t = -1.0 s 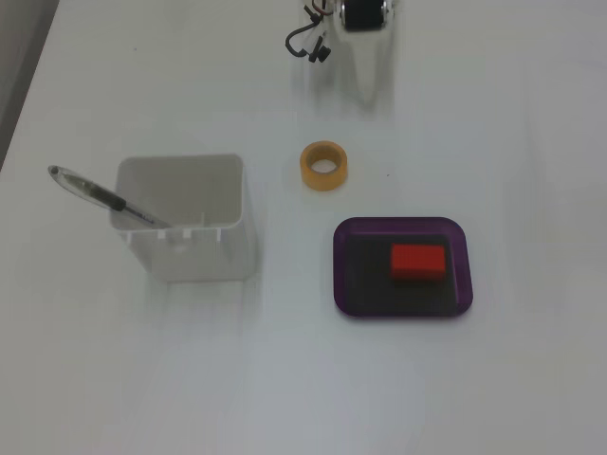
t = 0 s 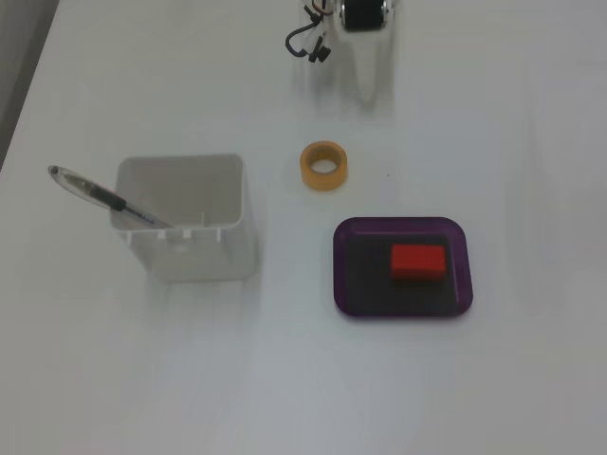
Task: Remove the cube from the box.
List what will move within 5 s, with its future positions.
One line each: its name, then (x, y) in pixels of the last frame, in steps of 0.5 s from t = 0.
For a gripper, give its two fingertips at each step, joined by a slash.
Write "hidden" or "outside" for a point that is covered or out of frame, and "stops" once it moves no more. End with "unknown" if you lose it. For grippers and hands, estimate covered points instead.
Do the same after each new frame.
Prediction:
red block: (418, 262) (418, 262) (418, 262) (418, 262) (418, 262) (418, 262) (421, 248) (438, 174) (446, 129) (432, 147) (432, 159)
gripper: (365, 95)/(364, 96) (369, 89)/(369, 89) (370, 73)/(371, 73) (400, 129)/(401, 145) (431, 228)/(434, 250) (418, 261)/(419, 284) (417, 257)/(417, 263) (441, 176)/(442, 183) (442, 132)/(443, 140) (433, 148)/(434, 155) (427, 158)/(428, 165)

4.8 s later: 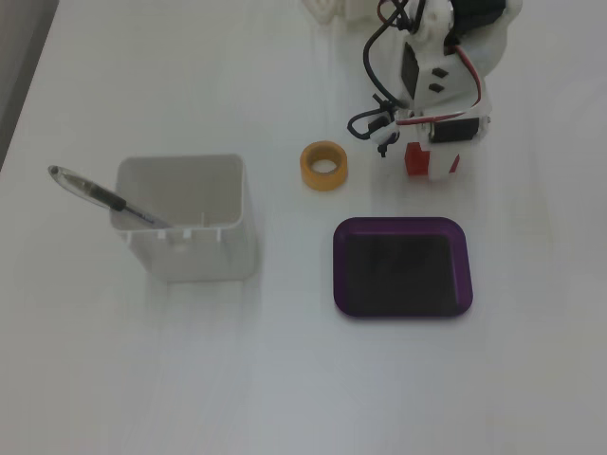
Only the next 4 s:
gripper: (431, 158)/(433, 165) (426, 160)/(428, 167) (432, 148)/(437, 168) (453, 41)/(460, 52) (412, 43)/(417, 54) (365, 89)/(362, 96) (374, 100)/(373, 108) (373, 98)/(373, 99) (373, 98)/(373, 99)

